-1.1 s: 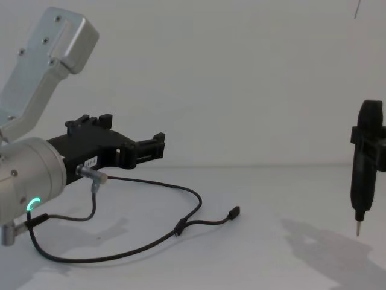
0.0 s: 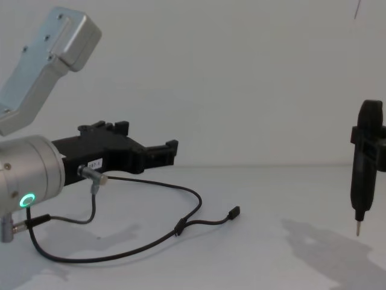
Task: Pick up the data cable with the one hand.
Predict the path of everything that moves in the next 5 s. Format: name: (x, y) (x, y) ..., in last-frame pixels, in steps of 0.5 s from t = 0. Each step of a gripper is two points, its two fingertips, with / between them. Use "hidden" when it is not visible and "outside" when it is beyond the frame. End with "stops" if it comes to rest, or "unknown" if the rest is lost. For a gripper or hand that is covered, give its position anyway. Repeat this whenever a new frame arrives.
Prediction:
black data cable: (124, 217) (124, 217) (124, 217) (124, 217) (124, 217) (124, 216) (123, 215) (123, 214) (121, 203) (120, 194) (122, 193)
left gripper: (173, 149)/(123, 128) (177, 175)/(130, 155) (183, 197)/(139, 178) (194, 212)/(151, 192) (203, 220)/(162, 201) (202, 223)/(171, 207) (195, 222)/(177, 211) (188, 221)/(183, 216) (184, 191)/(179, 187) (180, 167)/(175, 163) (174, 160)/(170, 157)

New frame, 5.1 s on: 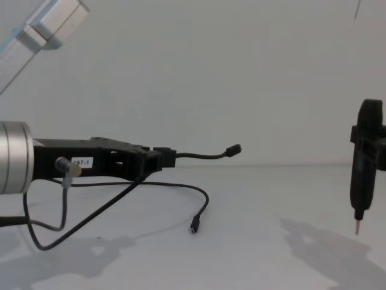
black test pen: (365, 161) (349, 125) (330, 111) (310, 96) (291, 82) (282, 81) (272, 79) (266, 80) (266, 84) (266, 85) (264, 82)
right gripper: (355, 135)/(369, 133) (341, 98)/(356, 98) (322, 84)/(337, 85) (304, 70)/(318, 71) (286, 56)/(300, 58) (277, 54)/(290, 57) (267, 53)/(281, 55) (262, 54)/(275, 56) (262, 59)/(275, 61) (261, 60)/(274, 62) (259, 57)/(272, 59)

